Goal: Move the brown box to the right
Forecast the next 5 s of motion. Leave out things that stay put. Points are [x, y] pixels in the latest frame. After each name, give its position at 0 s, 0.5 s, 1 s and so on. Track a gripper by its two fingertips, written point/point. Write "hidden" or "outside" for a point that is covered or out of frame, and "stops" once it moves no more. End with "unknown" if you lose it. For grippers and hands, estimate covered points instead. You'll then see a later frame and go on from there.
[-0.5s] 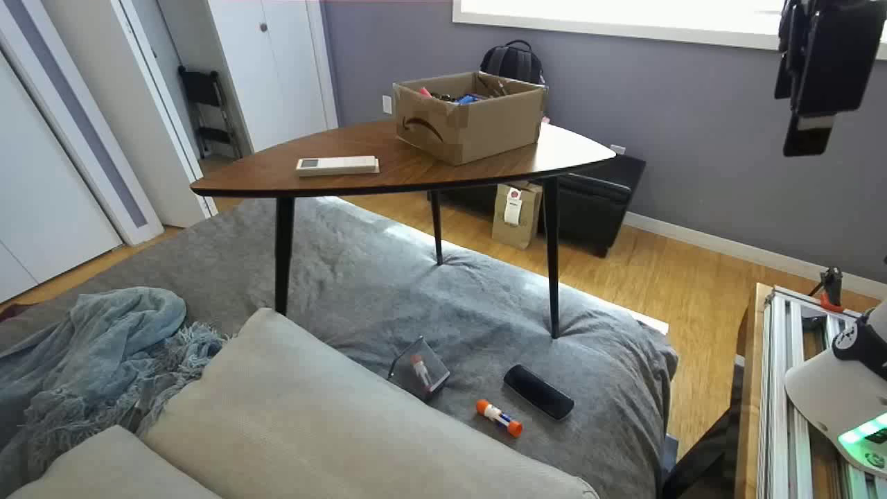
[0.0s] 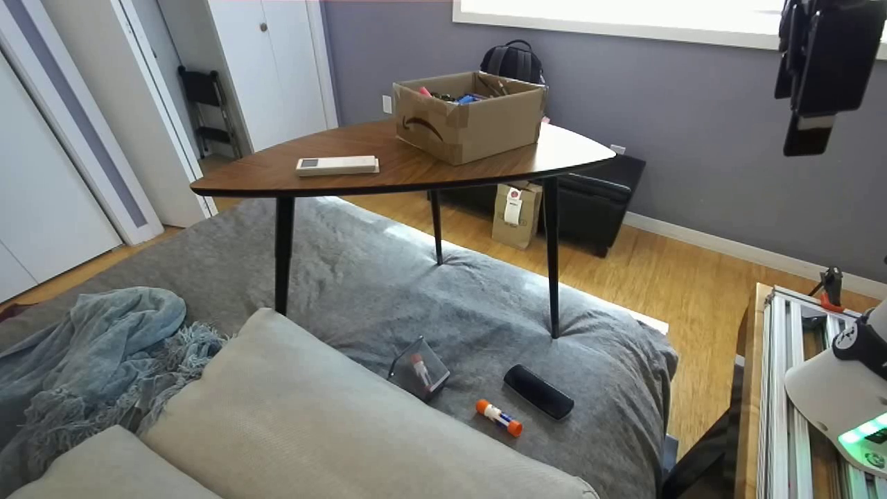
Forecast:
gripper: [785, 94]/[793, 146] [782, 92]/[786, 142] [728, 70]/[694, 95] [649, 52]/[592, 63] [624, 46]/[563, 49] [616, 51]/[554, 52] [579, 78]/[524, 74] [565, 90]/[523, 81] [563, 102]/[532, 90] [561, 109]/[533, 97] [549, 110]/[536, 102]

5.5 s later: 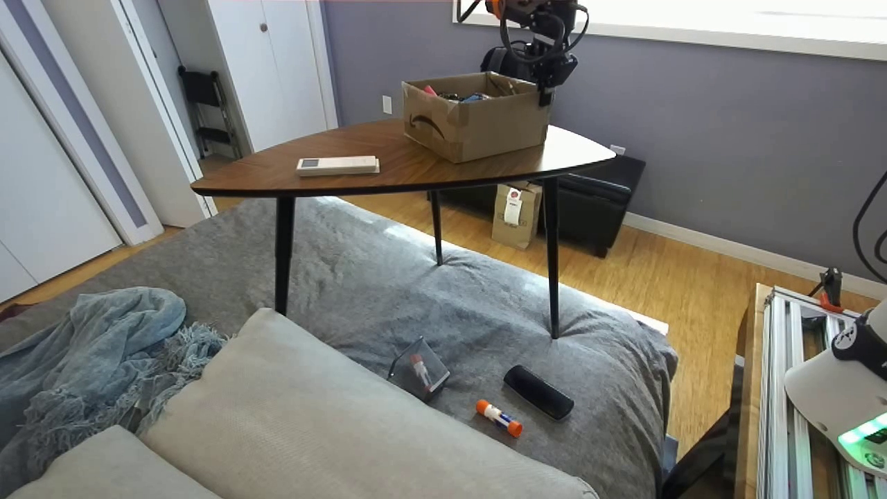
brown cardboard box: [475, 116] [480, 117] [503, 119] [524, 121] [537, 122] [544, 122] stops
gripper: [544, 105]/[542, 104] [548, 105]/[546, 104] [573, 108]/[571, 107] [599, 113]/[597, 112] [608, 115]/[606, 115] [617, 114]/[615, 113] [621, 112]/[610, 109] [632, 80]/[603, 74] [645, 37]/[601, 27] [644, 16]/[594, 7] [635, 6]/outside

